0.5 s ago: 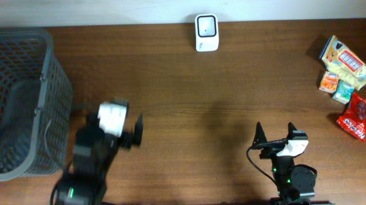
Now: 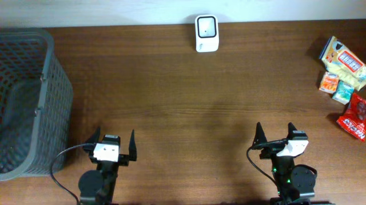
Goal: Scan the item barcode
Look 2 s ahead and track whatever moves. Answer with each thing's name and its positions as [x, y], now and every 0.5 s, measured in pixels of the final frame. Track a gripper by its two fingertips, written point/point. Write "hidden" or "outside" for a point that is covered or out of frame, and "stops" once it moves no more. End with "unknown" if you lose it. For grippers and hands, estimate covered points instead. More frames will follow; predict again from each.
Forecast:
robot's left gripper: [100, 128]/[131, 131] [91, 129]/[123, 129] stops

